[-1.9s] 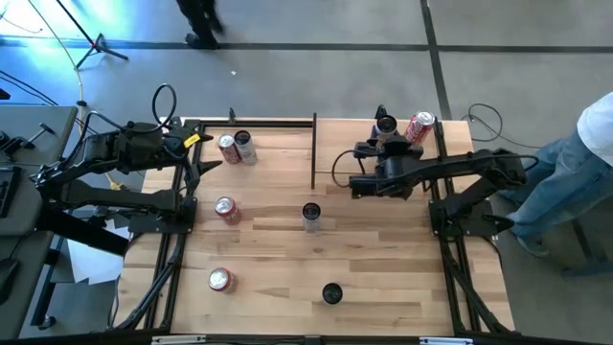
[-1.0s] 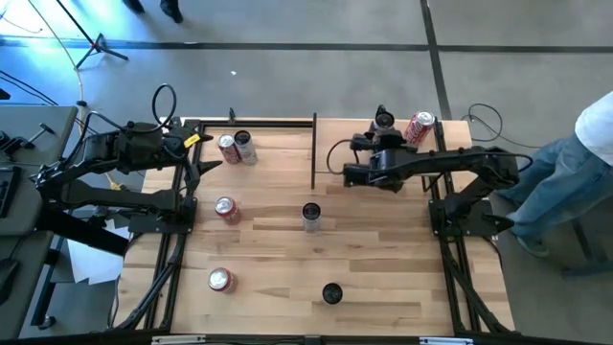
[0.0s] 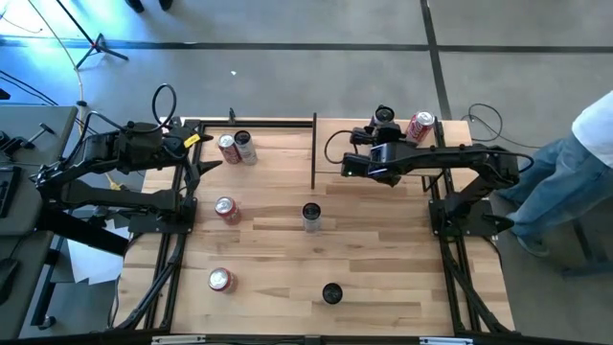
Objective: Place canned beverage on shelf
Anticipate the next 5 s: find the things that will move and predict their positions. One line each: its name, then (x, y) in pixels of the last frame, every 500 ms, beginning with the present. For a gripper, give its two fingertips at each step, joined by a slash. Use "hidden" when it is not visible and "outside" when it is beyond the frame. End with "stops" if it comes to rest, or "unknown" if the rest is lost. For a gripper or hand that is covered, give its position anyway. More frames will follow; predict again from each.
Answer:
silver can with black lid: (380, 129) (382, 128) (384, 127) (388, 126) (392, 126) stops
robot's right gripper: (374, 119)/(390, 123) (376, 116)/(393, 121) (378, 117)/(395, 122) (380, 116)/(398, 121) (386, 117)/(403, 122) (387, 116)/(404, 121) (388, 114)/(405, 120) (387, 115)/(404, 120) (383, 117)/(406, 125) (379, 126)/(405, 133) (378, 154)/(403, 161)

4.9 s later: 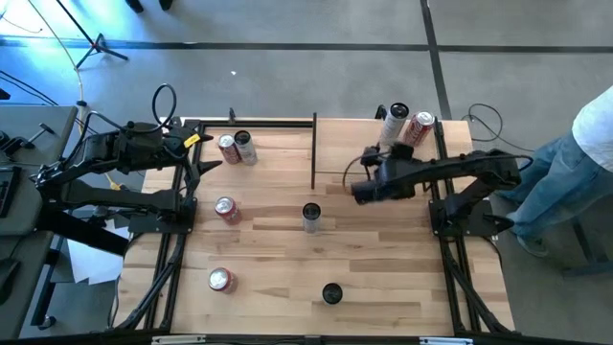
robot's right gripper: (379, 145)/(404, 153) (372, 192)/(397, 196) (338, 228)/(359, 221) (308, 216)/(328, 208) (279, 197)/(300, 177) (289, 213)/(309, 196) (298, 217)/(318, 199) (298, 224)/(317, 207) (300, 220)/(321, 205) (295, 220)/(316, 204) (300, 223)/(320, 207)

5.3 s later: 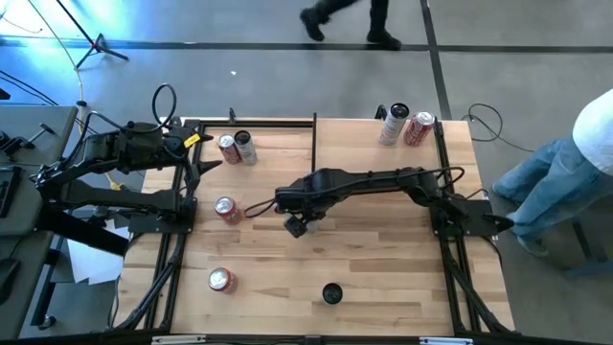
robot's right gripper: (299, 225)/(318, 209) (302, 220)/(314, 208) (313, 228)/(320, 215) (322, 234)/(318, 219) (322, 223)/(312, 210) (314, 224)/(306, 210) (319, 228)/(307, 217) (324, 227)/(308, 223) (325, 217)/(309, 217) (330, 229)/(313, 229) (329, 223)/(312, 223)

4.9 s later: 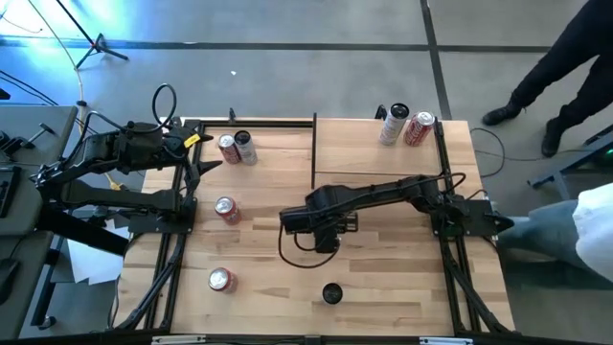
robot's right gripper: (329, 227)/(313, 227) (329, 225)/(313, 225) (331, 237)/(314, 237) stops

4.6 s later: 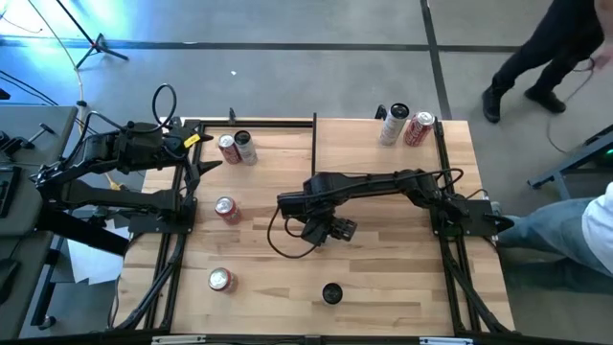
robot's right gripper: (331, 236)/(312, 226) (331, 235)/(312, 226) (330, 237)/(312, 225) (330, 237)/(313, 225) (328, 238)/(316, 230) (329, 239)/(315, 230) (331, 242)/(314, 229) (329, 240)/(314, 224) (342, 239)/(327, 225) (351, 233)/(333, 220) (349, 234)/(330, 223)

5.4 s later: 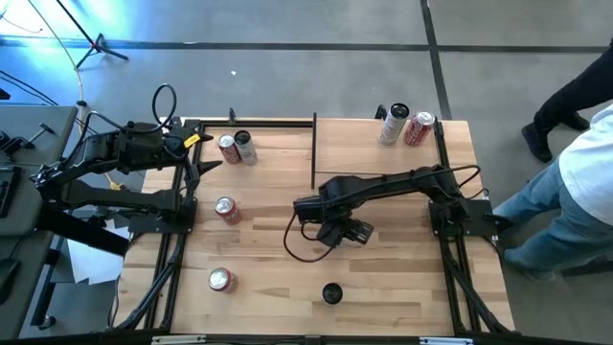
robot's right gripper: (346, 236)/(332, 228) (349, 233)/(332, 227) (344, 232)/(328, 228) (346, 225)/(331, 232) (340, 214)/(335, 230) (335, 210)/(338, 227) (339, 214)/(342, 230) (340, 214)/(341, 232) (342, 218)/(341, 240) (345, 219)/(340, 242) (357, 220)/(336, 233)

